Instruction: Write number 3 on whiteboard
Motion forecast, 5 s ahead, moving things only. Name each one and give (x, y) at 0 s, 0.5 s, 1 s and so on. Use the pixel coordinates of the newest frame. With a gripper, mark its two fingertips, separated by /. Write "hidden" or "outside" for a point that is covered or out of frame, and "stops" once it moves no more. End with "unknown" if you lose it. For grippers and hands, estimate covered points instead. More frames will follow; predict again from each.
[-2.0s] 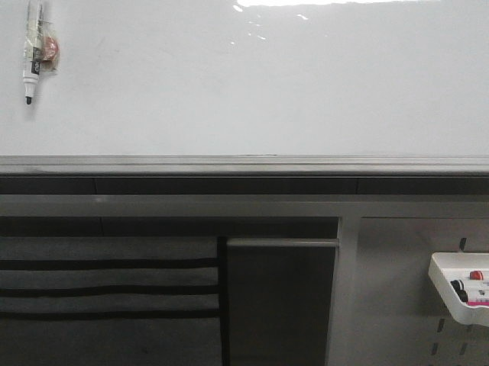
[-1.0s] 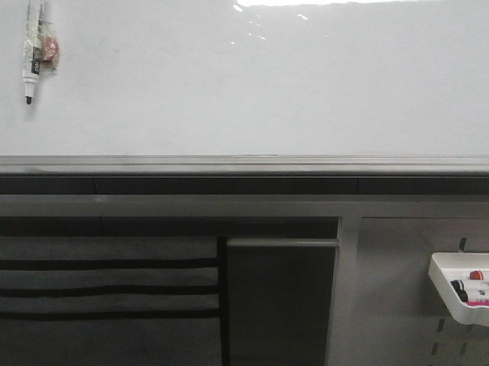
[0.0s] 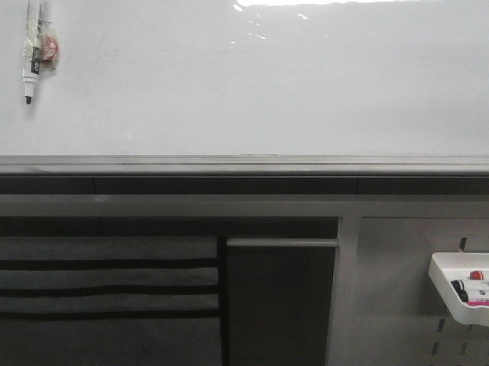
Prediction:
black marker with taped red magnet: (36, 47) (36, 47) (36, 47) (36, 47) (36, 47) (36, 47) (36, 47) (37, 46) (29, 43) (55, 33) (105, 17)
left gripper: outside outside outside outside outside (47, 66)/(42, 27) (54, 75)/(53, 38) (50, 77)/(56, 48) (23, 81)/(20, 61) (34, 84)/(30, 60) (72, 84)/(75, 47)

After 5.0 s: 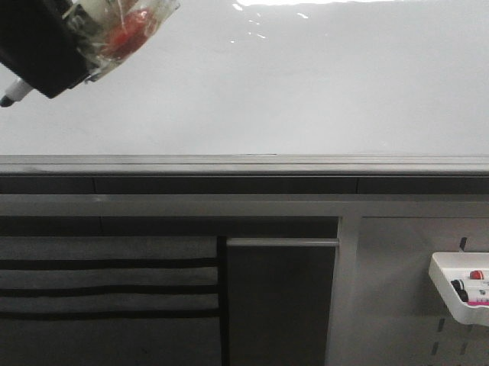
black marker with taped red magnet: (105, 17) (103, 20) (108, 20) (163, 14) (274, 7) (350, 7) (302, 35) (312, 65) (301, 90) (263, 45) (283, 15)
left gripper: (72, 84)/(75, 47) (66, 88)/(69, 51) (63, 83)/(68, 47) (65, 72)/(73, 37) outside outside outside outside outside outside outside
right gripper: outside (160, 1)/(173, 8) (160, 1)/(174, 5) (170, 0)/(182, 2) outside outside (311, 24)/(328, 29) (320, 53)/(337, 58) (309, 79)/(326, 83) (288, 36)/(303, 38) (326, 7)/(338, 6)

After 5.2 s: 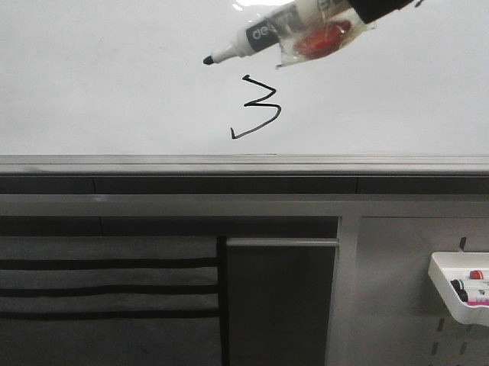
black marker with taped red magnet: (312, 18) (264, 21) (216, 25) (203, 24) (198, 23) (192, 20) (132, 15) (50, 28) (53, 53) (57, 59) (57, 59)
left gripper: outside outside (120, 50)/(151, 17) (143, 54)/(163, 25) (146, 58)/(157, 30) (145, 53)/(153, 26) (104, 44)/(107, 24) (52, 58)/(49, 27) (63, 86)/(62, 35) (58, 81)/(43, 26) outside
right gripper: (358, 11)/(371, 9) (303, 19)/(317, 17) (249, 27)/(264, 24) (235, 27)/(251, 25) (231, 26)/(247, 24) (236, 18)/(253, 14) (248, 7)/(266, 0) outside outside outside outside

